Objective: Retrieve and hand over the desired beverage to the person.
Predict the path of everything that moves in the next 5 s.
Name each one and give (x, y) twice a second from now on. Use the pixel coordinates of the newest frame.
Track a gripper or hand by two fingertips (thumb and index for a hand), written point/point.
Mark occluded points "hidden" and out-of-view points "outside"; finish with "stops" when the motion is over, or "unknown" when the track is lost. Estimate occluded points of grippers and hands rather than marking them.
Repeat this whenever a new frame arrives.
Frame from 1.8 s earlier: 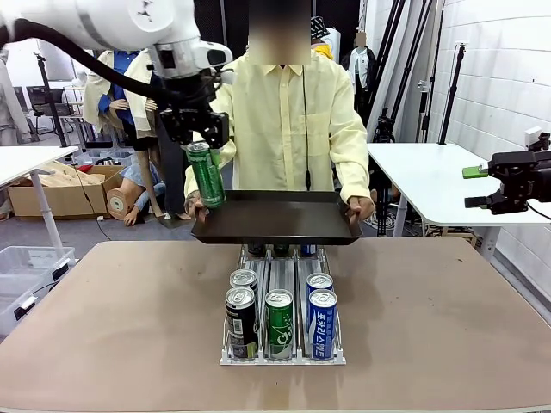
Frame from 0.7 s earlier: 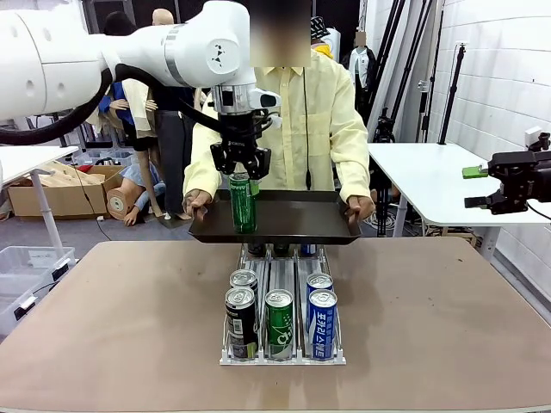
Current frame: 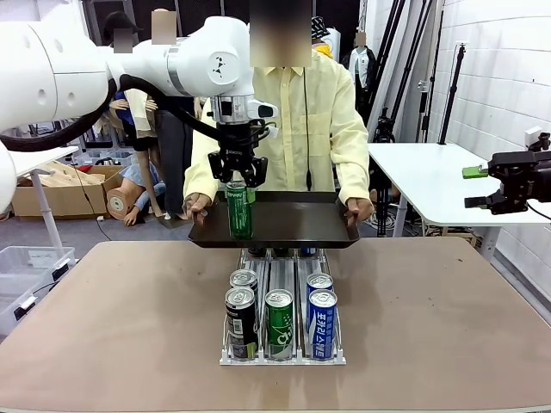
green soda can: (239, 210) (238, 206) (240, 207) (240, 207) (240, 206) (241, 204) (242, 198) (245, 186) (252, 162) (256, 157) (258, 166)
black serving tray: (274, 219) (274, 218) (275, 218) (275, 217) (275, 217) (275, 215) (276, 210) (278, 200) (283, 177) (283, 170) (282, 176)
hand on the left: (190, 214)/(201, 224) (189, 212)/(200, 221) (190, 212)/(201, 221) (190, 211)/(202, 220) (191, 210)/(202, 219) (192, 208)/(203, 218) (193, 204)/(205, 213) (197, 194)/(208, 202) (207, 173)/(217, 179) (218, 167)/(225, 173) (224, 175)/(231, 181)
hand on the right: (354, 211)/(350, 225) (354, 209)/(350, 223) (354, 209)/(350, 224) (355, 209)/(350, 223) (355, 208)/(350, 223) (355, 206)/(350, 221) (356, 202)/(350, 217) (355, 193)/(350, 206) (352, 170)/(347, 181) (343, 164)/(340, 174) (334, 172)/(334, 180)
robot's left gripper: (250, 202)/(231, 198) (249, 198)/(230, 194) (254, 194)/(224, 188) (250, 173)/(218, 168) (247, 161)/(215, 155) (248, 161)/(215, 156) (248, 161)/(215, 156) (248, 161)/(215, 156) (243, 135)/(210, 138) (188, 125)/(162, 149) (145, 166)/(137, 202)

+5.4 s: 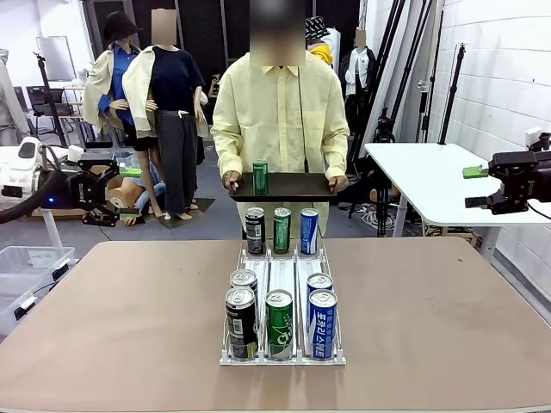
green soda can: (260, 178) (265, 187) (266, 188) stops
black serving tray: (283, 187) (285, 194) (285, 195) (287, 196) stops
black Pepsi can: (256, 231) (256, 231) (256, 231) (256, 231) (256, 231) (252, 219) (246, 194) (248, 161) (251, 152) (251, 153) (250, 159)
hand on the left: (227, 184)/(234, 190) (232, 184)/(228, 202) (231, 198)/(221, 215) (254, 207)/(237, 231) (258, 210)/(245, 237) (255, 199)/(242, 226) (249, 175)/(237, 202) (242, 141)/(237, 164) (244, 132)/(241, 151) (244, 132)/(241, 151) (244, 138)/(240, 157)
hand on the right: (332, 183)/(333, 192) (334, 193)/(334, 202) (334, 194)/(334, 202) stops

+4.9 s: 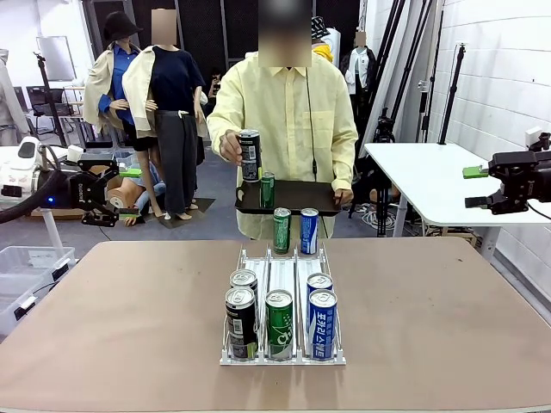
green soda can: (268, 191) (267, 192) (267, 192) (267, 192) (266, 192) (263, 192) (259, 192) (256, 192) (257, 192) (260, 190) (260, 189)
black serving tray: (288, 198) (288, 198) (288, 199) (288, 199) (288, 199) (283, 199) (280, 200) (277, 200) (278, 200) (282, 197) (282, 196)
black Pepsi can: (251, 156) (249, 170) (249, 203) (253, 225) (254, 231) stops
hand on the left: (244, 135)/(240, 154) (244, 149)/(239, 170) (247, 181)/(239, 206) (256, 203)/(243, 228) (255, 207)/(242, 229) (240, 199)/(232, 218) (230, 194)/(226, 209) (225, 196)/(226, 204) (226, 195)/(227, 203) (231, 192)/(231, 200) (231, 191)/(231, 200)
hand on the right: (337, 196)/(337, 205) (338, 197)/(337, 205) (338, 197)/(337, 206) (338, 197)/(337, 206) (337, 197)/(337, 206) (333, 197)/(332, 206) (329, 197)/(329, 206) (326, 198)/(326, 206) (328, 197)/(328, 206) (333, 195)/(332, 204) (335, 194)/(333, 203)

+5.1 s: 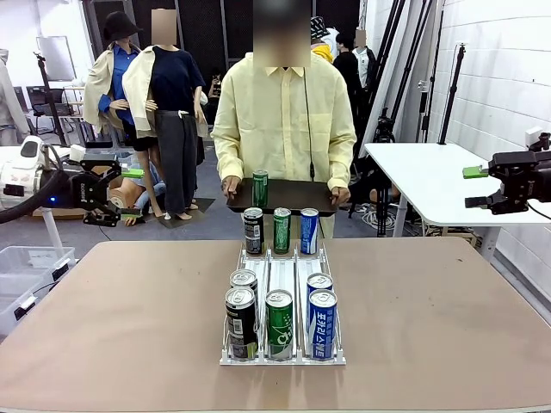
robot's left gripper: (142, 176)/(140, 212) (182, 180)/(165, 210) (210, 207)/(181, 224) (225, 227)/(191, 231) (247, 248)/(209, 248) (252, 270)/(212, 264) (257, 281)/(218, 273) (259, 292)/(220, 283) (263, 297)/(224, 288) stops

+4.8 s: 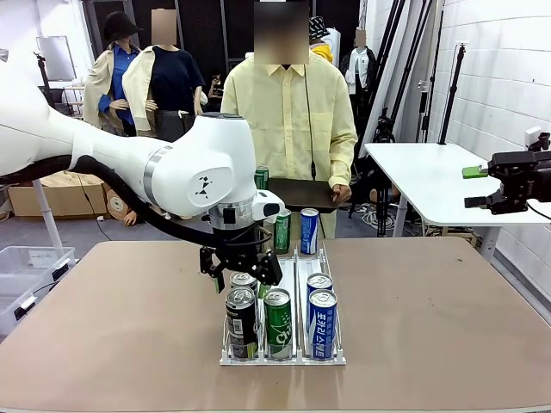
black Pepsi can: (242, 324) (242, 324) (242, 324) (242, 324) (242, 324) (242, 323) (242, 323) (242, 323) (241, 319) (237, 299) (213, 282)
robot's left gripper: (262, 300)/(222, 291) (261, 295)/(222, 287) (259, 303)/(219, 294) (260, 308)/(220, 300) (260, 310)/(220, 302) (260, 310)/(223, 303) (259, 309)/(231, 304) (258, 309)/(231, 304) (259, 309)/(231, 304) (254, 287)/(227, 283) (240, 266)/(213, 263)

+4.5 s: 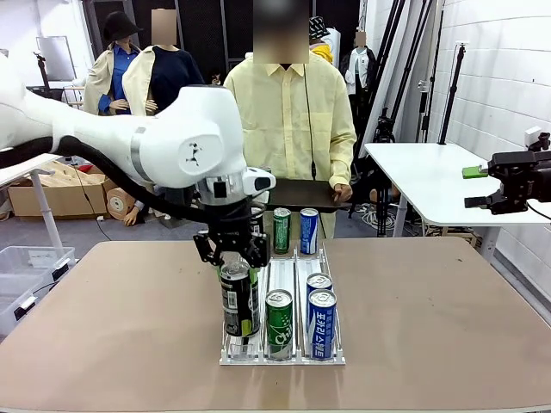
green soda can: (263, 185) (263, 185) (263, 185) (264, 185) (265, 184) (265, 184) (264, 183) (263, 183) (260, 176) (261, 172) (258, 181)
black Pepsi can: (237, 299) (213, 282) (189, 264) (154, 258) (119, 259) stops
black Pepsi can: (245, 302) (244, 311) (243, 319) stops
hand on the left: outside outside (234, 189)/(234, 198) (235, 189)/(235, 198) (236, 189)/(235, 197) (236, 189)/(235, 197) (235, 188)/(235, 196) (234, 188)/(234, 196) (229, 181)/(230, 188) (227, 178)/(229, 187) (220, 187)/(222, 197)
hand on the right: (337, 191)/(335, 200) (338, 191)/(335, 200) (338, 191)/(336, 200) (339, 191)/(336, 200) (339, 190)/(337, 200) (339, 190)/(337, 199) (338, 189)/(337, 199) (337, 188)/(336, 198) (337, 182)/(335, 191) (348, 177)/(345, 189) (355, 184)/(352, 197)
robot's left gripper: (254, 287)/(227, 283) (240, 266)/(213, 263) (221, 245)/(193, 243) (167, 236)/(140, 236) (133, 241)/(105, 242) stops

